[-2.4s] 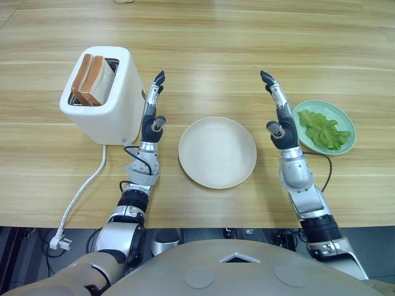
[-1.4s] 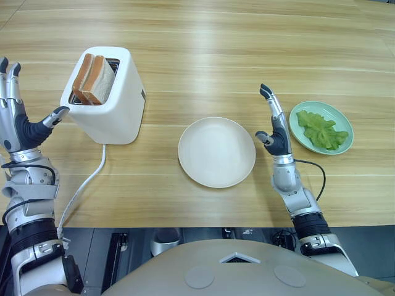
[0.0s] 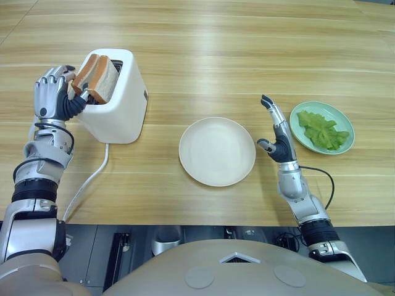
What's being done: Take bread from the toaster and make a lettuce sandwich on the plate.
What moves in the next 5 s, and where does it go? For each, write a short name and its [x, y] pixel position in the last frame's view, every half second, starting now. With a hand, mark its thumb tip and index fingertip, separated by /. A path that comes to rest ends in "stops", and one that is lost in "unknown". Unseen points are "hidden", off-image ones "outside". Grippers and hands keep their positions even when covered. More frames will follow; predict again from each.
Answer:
slice of white bread: [90, 80] [54, 47] [163, 84] [212, 129] [221, 151] [220, 155] stops
green lettuce leaf: [322, 129] [322, 129] [322, 129] [322, 129] [322, 129] [322, 129] [322, 128] [296, 123] [253, 116] [223, 139] [214, 151]
left robot hand: [86, 85]/[75, 75] [35, 53]/[20, 48] [135, 89]/[125, 77] [193, 123]/[187, 111] [208, 139]/[205, 128] [205, 142]/[203, 120] [198, 143]/[198, 102] [183, 139]/[177, 89] [162, 133]/[144, 79] [125, 113]/[80, 54] [103, 97]/[50, 50]
right robot hand: [259, 142]/[262, 100] [260, 140]/[264, 99] [280, 133]/[289, 93] [322, 123]/[348, 93] [327, 123]/[355, 102] [321, 130]/[344, 112] [326, 138]/[348, 119] [305, 137]/[321, 118] [267, 129]/[274, 111] [234, 151]/[236, 134] [222, 165]/[223, 142]

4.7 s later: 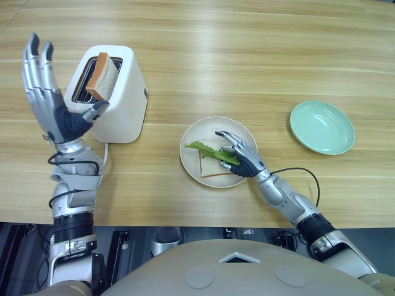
slice of white bread: [102, 83] [102, 83] [102, 83] [105, 82] [99, 73] [138, 68] [196, 110] [219, 144] [218, 148] [213, 149] [214, 148]
left robot hand: [107, 102]/[49, 43] [99, 94]/[51, 54] [116, 97]/[80, 64] [109, 87]/[87, 67] [92, 75]/[78, 66] [118, 67]/[105, 55] [179, 101]/[172, 90] [209, 129]/[205, 121] [209, 133]/[203, 125] [203, 136]/[196, 127] [182, 125]/[174, 84]
right robot hand: [222, 163]/[222, 148] [223, 165]/[225, 139] [233, 163]/[234, 128] [238, 159]/[241, 121] [238, 159]/[242, 120] [245, 154]/[251, 113] [252, 160]/[256, 112] [237, 183]/[231, 132] [221, 194]/[210, 148] [213, 196]/[202, 156] [218, 186]/[211, 145]

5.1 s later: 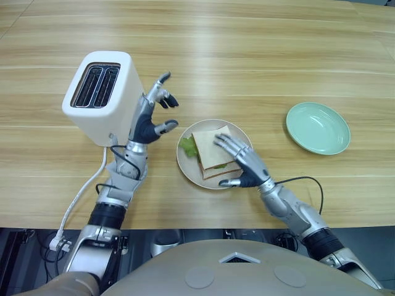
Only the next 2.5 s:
slice of white bread: [220, 157] [220, 157] [219, 140] [216, 109] [216, 95] [220, 95]
slice of white bread: [214, 147] [215, 148] [215, 133] [215, 104] [215, 90] [220, 90]
green lettuce leaf: [209, 150] [209, 150] [208, 134] [207, 104] [207, 91] [212, 91]
round beige plate: [214, 154] [214, 154] [213, 137] [213, 105] [213, 91] [217, 91]
left robot hand: [177, 123]/[169, 73] [189, 182]/[192, 173] [197, 184]/[200, 174] [200, 143]/[203, 133] [189, 118]/[191, 101] [160, 94]/[165, 51]
right robot hand: [220, 183]/[214, 142] [246, 179]/[242, 169] [230, 186]/[226, 176] [221, 142]/[218, 133] [230, 122]/[229, 113] [262, 102]/[262, 97]

